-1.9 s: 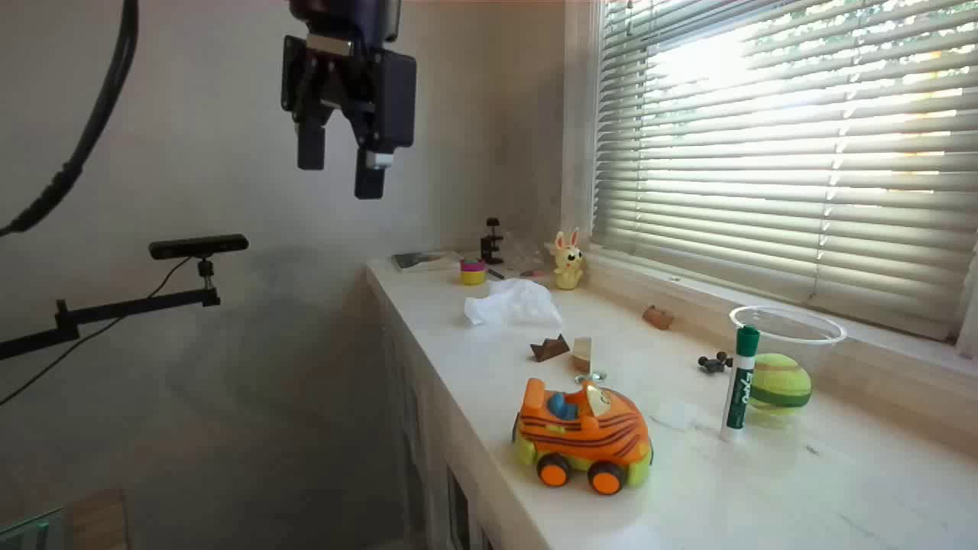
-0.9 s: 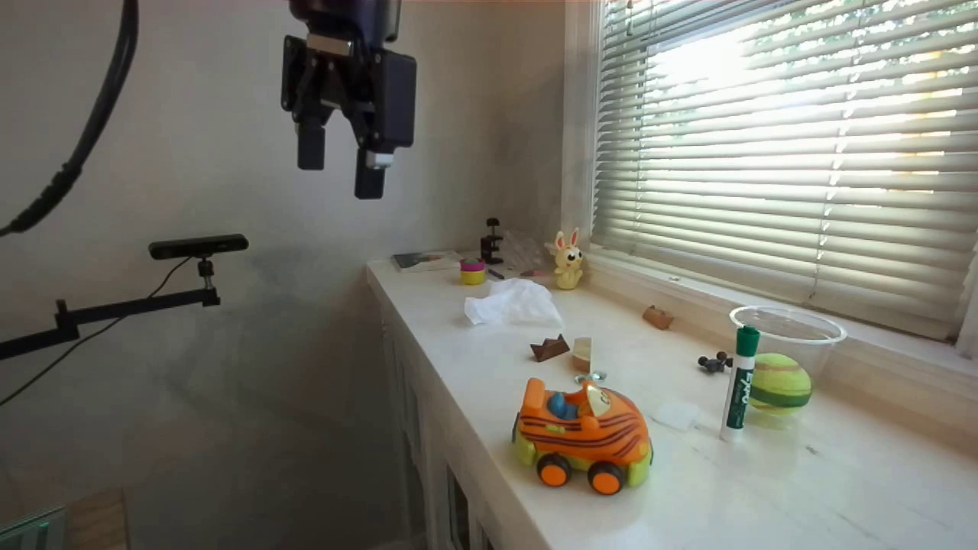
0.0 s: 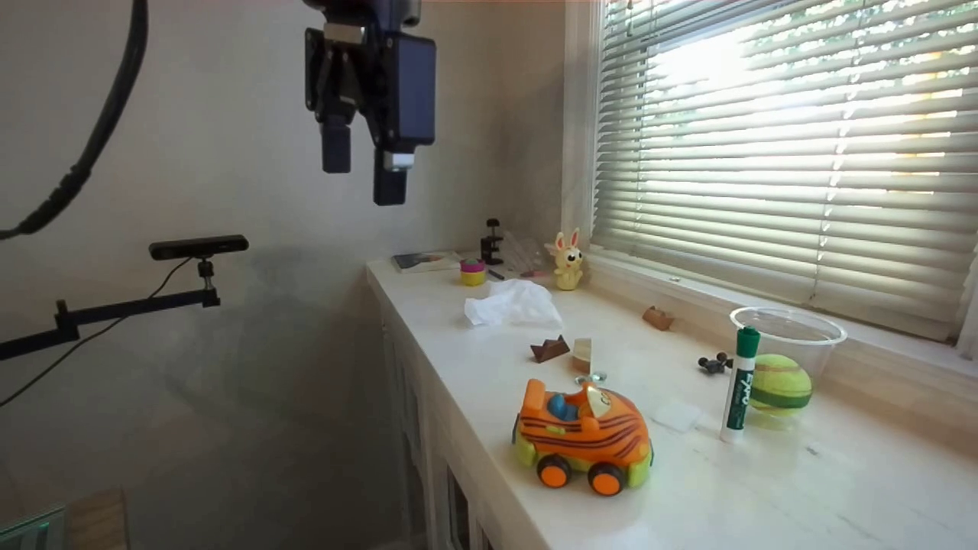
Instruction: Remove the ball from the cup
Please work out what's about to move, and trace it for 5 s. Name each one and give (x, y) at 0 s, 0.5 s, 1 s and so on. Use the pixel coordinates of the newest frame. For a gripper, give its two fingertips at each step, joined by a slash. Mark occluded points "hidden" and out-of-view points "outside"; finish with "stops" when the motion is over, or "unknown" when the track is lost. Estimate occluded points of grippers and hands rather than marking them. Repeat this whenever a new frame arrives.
gripper: (385, 201)/(338, 173) (499, 215)/(434, 174) (568, 208)/(487, 175) (613, 217)/(516, 175) (814, 192)/(637, 172) outside/(782, 158) outside/(829, 189) outside/(863, 196) outside/(900, 166) outside/(854, 225) (947, 280)/(815, 248)

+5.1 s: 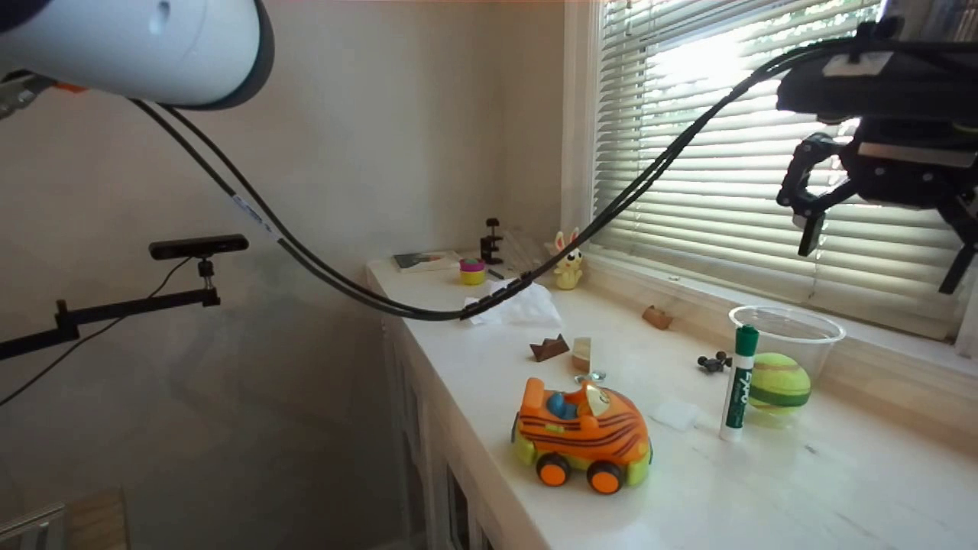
clear plastic cup with green band: (782, 364) (782, 364) (782, 364) (783, 363) (788, 363) (801, 369) (853, 383) (936, 393) (966, 382) hidden hidden
yellow-green tennis ball: (776, 383) (776, 383) (776, 383) (776, 383) (780, 385) (797, 393) (854, 406) (946, 422) hidden hidden hidden
gripper: (941, 288)/(811, 255) (951, 330)/(817, 289) (933, 347)/(808, 305) (914, 365)/(811, 327) (880, 371)/(841, 355) (865, 359)/(857, 356) (928, 348)/(918, 345) outside outside outside outside

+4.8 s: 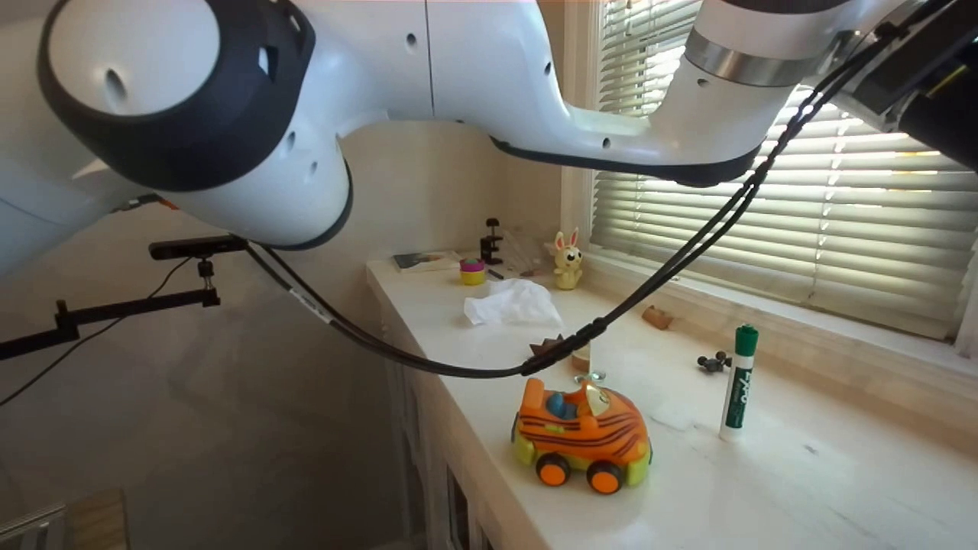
clear plastic cup with green band: hidden hidden (964, 284) (946, 270) (918, 256) (861, 266) (838, 274) (834, 269) (832, 262) (847, 248) (867, 236)
yellow-green tennis ball: hidden hidden hidden (961, 275) (945, 269) (879, 279) (853, 288) (850, 282) (850, 273) (868, 254) (890, 241)
gripper: outside outside outside outside (925, 171)/(918, 175) (875, 207)/(868, 210) (847, 215)/(841, 218) (851, 206)/(845, 209) (813, 215)/(808, 219) (826, 195)/(822, 200) (836, 188)/(832, 192)

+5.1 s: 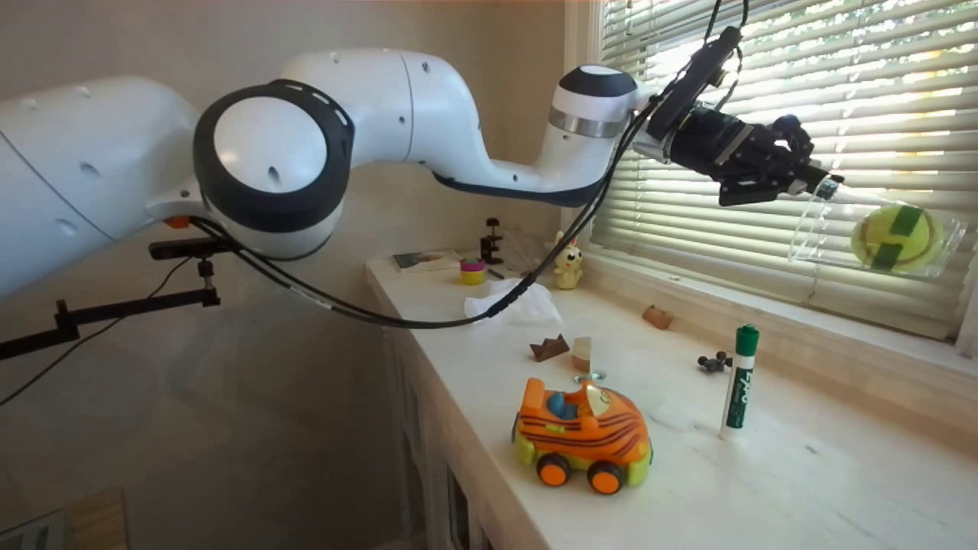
clear plastic cup with green band: (873, 234) (895, 215) (903, 205) (907, 210) (903, 214) (903, 223) (902, 222) (900, 210) (894, 196) (885, 201) (886, 205)
yellow-green tennis ball: (895, 238) (919, 219) (929, 206) (933, 211) (926, 217) (927, 224) (925, 224) (926, 205) (873, 199) (569, 276) (466, 266)
gripper: (839, 188)/(835, 192) (848, 177)/(845, 181) (853, 169)/(850, 173) (854, 177)/(852, 181) (846, 182)/(843, 186) (847, 197)/(844, 200) (842, 199)/(840, 202) (841, 187)/(839, 191) (829, 178)/(828, 181) (824, 185)/(823, 188) (826, 189)/(824, 193)

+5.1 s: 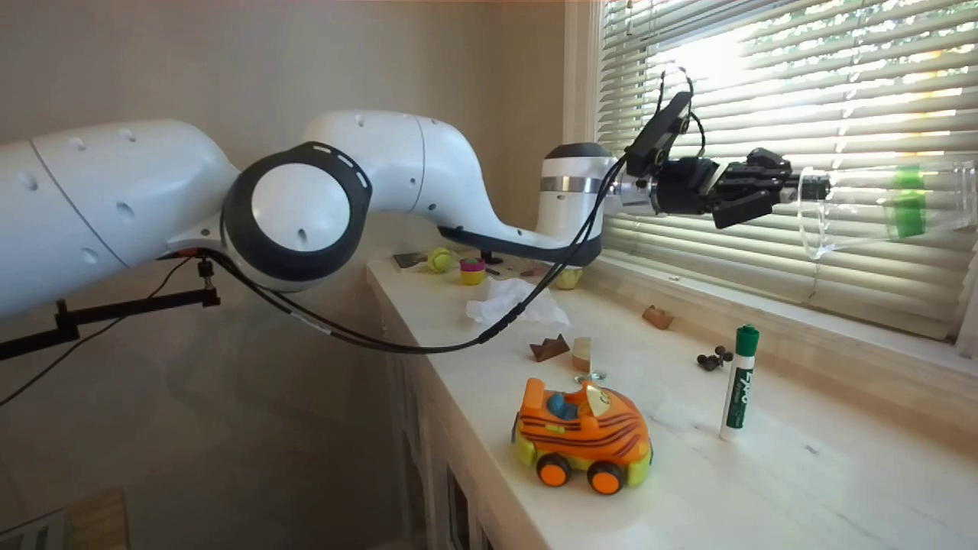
clear plastic cup with green band: (886, 206) (891, 144) (885, 117) (842, 162) (789, 195) (751, 221) (710, 235) (677, 244) (644, 252) (628, 264) (623, 278)
yellow-green tennis ball: (442, 261) (405, 278) (387, 289) hidden hidden hidden hidden hidden hidden hidden hidden
gripper: (828, 185)/(826, 188) (849, 102)/(846, 107) (854, 61)/(850, 67) (830, 114)/(825, 119) (797, 140)/(793, 143) (764, 176)/(760, 179) (727, 193)/(722, 195) (726, 200)/(721, 202) (674, 215)/(669, 215) (654, 236)/(650, 236) (653, 255)/(648, 254)

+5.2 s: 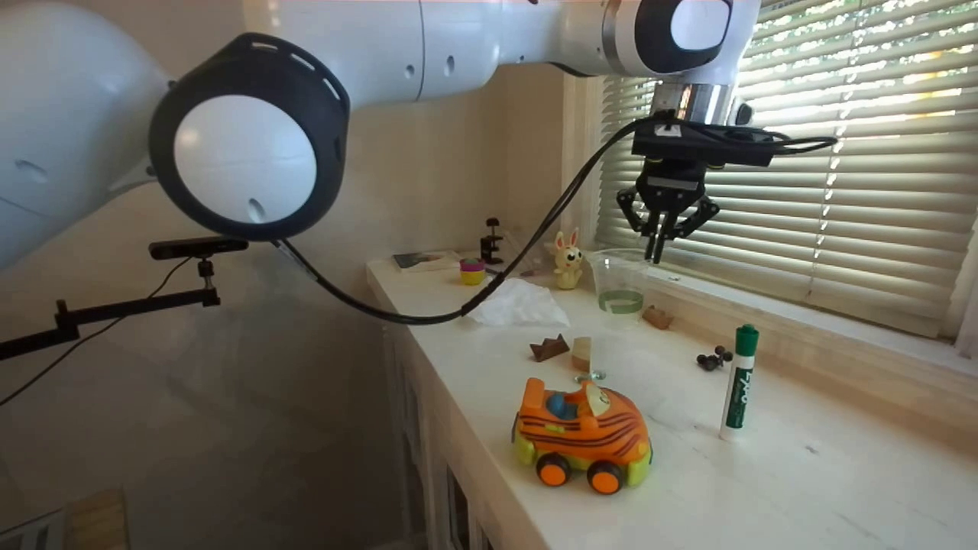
clear plastic cup with green band: (620, 284) (610, 291) (608, 295) (608, 301) (606, 303) stops
gripper: (653, 261)/(649, 261) (646, 269)/(642, 268) (643, 272)/(639, 271) (645, 275)/(639, 274) (664, 279)/(624, 270) (685, 245)/(620, 237) (684, 235)/(619, 229) (674, 240)/(612, 232) (639, 231)/(584, 220) (637, 234)/(582, 222) (613, 247)/(567, 233)

